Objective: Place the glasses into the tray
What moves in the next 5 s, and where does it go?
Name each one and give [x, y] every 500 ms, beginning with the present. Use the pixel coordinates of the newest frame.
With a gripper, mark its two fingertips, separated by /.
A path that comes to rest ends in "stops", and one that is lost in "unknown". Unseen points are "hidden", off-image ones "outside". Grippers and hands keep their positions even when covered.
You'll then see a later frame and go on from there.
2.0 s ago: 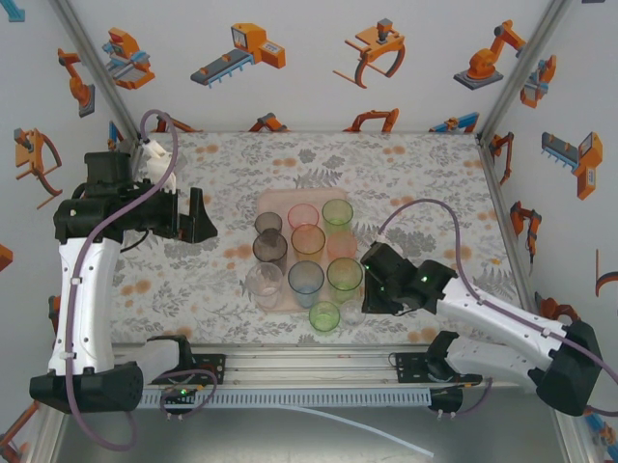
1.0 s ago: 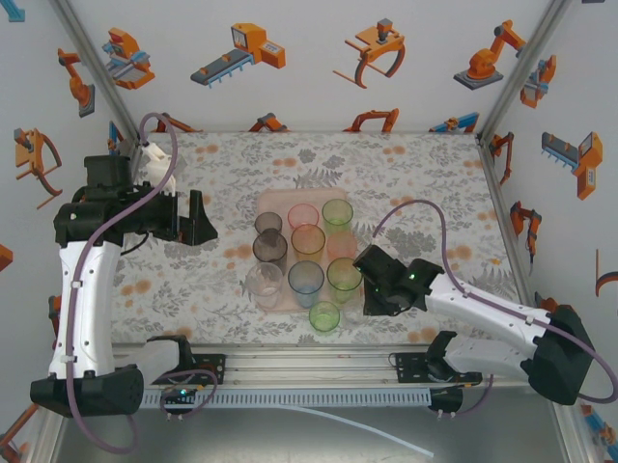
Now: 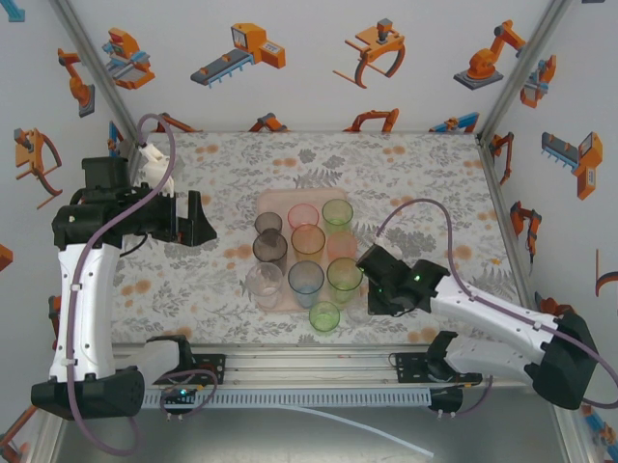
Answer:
small clear glass: [357, 310] [375, 295] [394, 257] [381, 199] [354, 177] [342, 182] [335, 187] [333, 191] [334, 195] stops
robot's left gripper: [181, 209]/[212, 218] [180, 209]/[212, 218] [182, 203]/[213, 211] [189, 196]/[220, 209] [186, 196]/[217, 207] stops
robot's right gripper: [376, 294]/[376, 294] [394, 283]/[394, 283] [417, 244]/[417, 244] [402, 184]/[402, 184] [371, 161]/[371, 161] [355, 169]/[355, 169] [348, 175]/[348, 175] [346, 177]/[346, 177] stops

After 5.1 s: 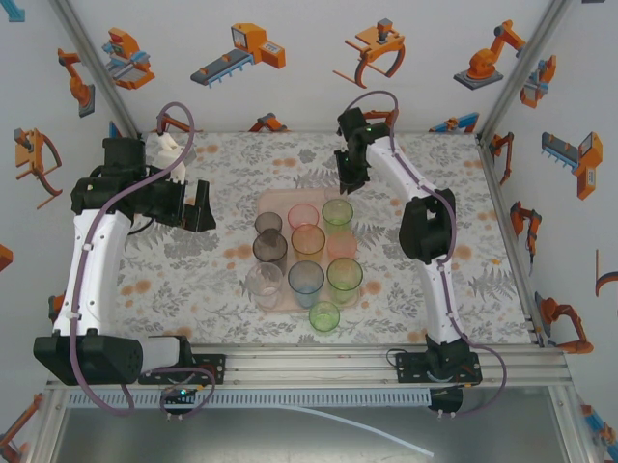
robot's right gripper: [343, 180]/[350, 179] [345, 173]/[352, 172] [370, 160]/[379, 160] [360, 249]/[369, 247] [328, 297]/[338, 293] [328, 302]/[339, 299] [334, 301]/[346, 299] [332, 302]/[344, 299] [334, 303]/[343, 302] [337, 304]/[342, 303] [338, 303]/[338, 303]

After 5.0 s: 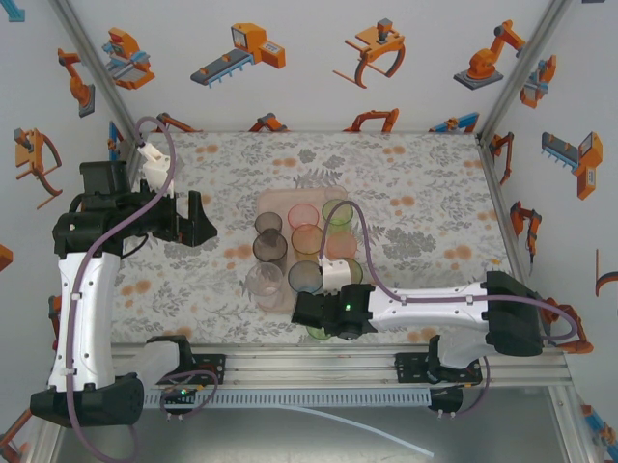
small green glass: [321, 325] [322, 326] [312, 324] [298, 295] [299, 233] [303, 191] [303, 175] [300, 179] [300, 187] stops
robot's left gripper: [181, 204]/[213, 215] [180, 204]/[212, 215] [180, 204]/[212, 214] [178, 204]/[210, 214] [175, 200]/[208, 210] [174, 195]/[207, 205] [173, 190]/[206, 200] [178, 190]/[209, 199] stops
robot's right gripper: [338, 303]/[338, 303] [339, 303]/[339, 303] [329, 302]/[329, 302] [306, 276]/[306, 276] [319, 200]/[319, 200] [322, 162]/[322, 162] [320, 151]/[320, 151] [313, 160]/[313, 160] [314, 168]/[314, 168] [314, 170]/[314, 170] [314, 176]/[314, 176]

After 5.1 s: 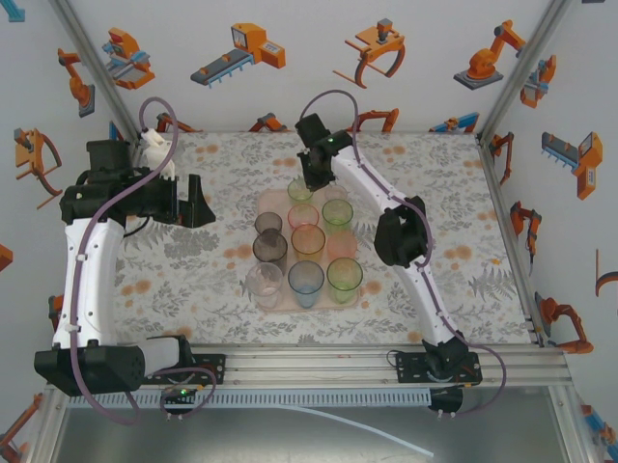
robot's left gripper: [181, 193]/[212, 202] [182, 194]/[212, 202] [182, 195]/[213, 203] [182, 194]/[212, 202] [181, 194]/[212, 202] [179, 190]/[210, 199] [182, 192]/[212, 199] [155, 195]/[189, 191] [146, 198]/[181, 191] [162, 209]/[193, 200] [164, 209]/[195, 201]
robot's right gripper: [314, 176]/[314, 176] [314, 176]/[316, 175] [311, 177]/[316, 176] [309, 174]/[317, 173] [313, 157]/[322, 156] [367, 151]/[377, 150] [411, 241]/[420, 242] [413, 242]/[432, 247] [410, 212]/[438, 220] [390, 219]/[409, 224] [372, 244]/[383, 246]

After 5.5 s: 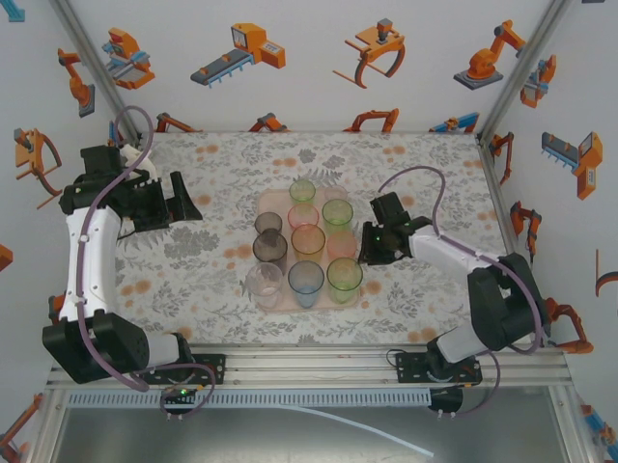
robot's right gripper: [364, 248]/[373, 249] [360, 247]/[368, 249] [359, 250]/[366, 252] [358, 251]/[363, 251] [360, 251]/[360, 251] [361, 251]/[361, 251] [363, 254]/[363, 254] [366, 258]/[366, 258] [365, 259]/[372, 261] [374, 254]/[380, 256] [408, 223]/[443, 234]

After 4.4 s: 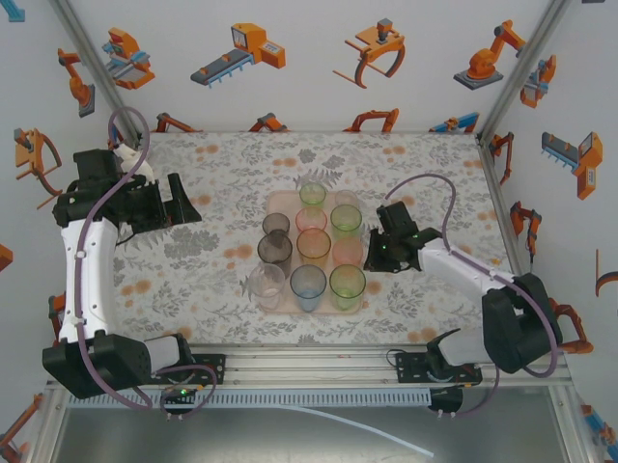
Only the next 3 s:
robot's left gripper: [161, 208]/[193, 203] [155, 204]/[189, 200] [159, 208]/[193, 205] [165, 215]/[196, 209] [177, 218]/[208, 216] stops
robot's right gripper: [370, 254]/[377, 255] [402, 230]/[429, 238] [418, 225]/[454, 233] [433, 239]/[467, 250] [433, 225]/[466, 235] [424, 215]/[457, 222] [423, 216]/[455, 222]

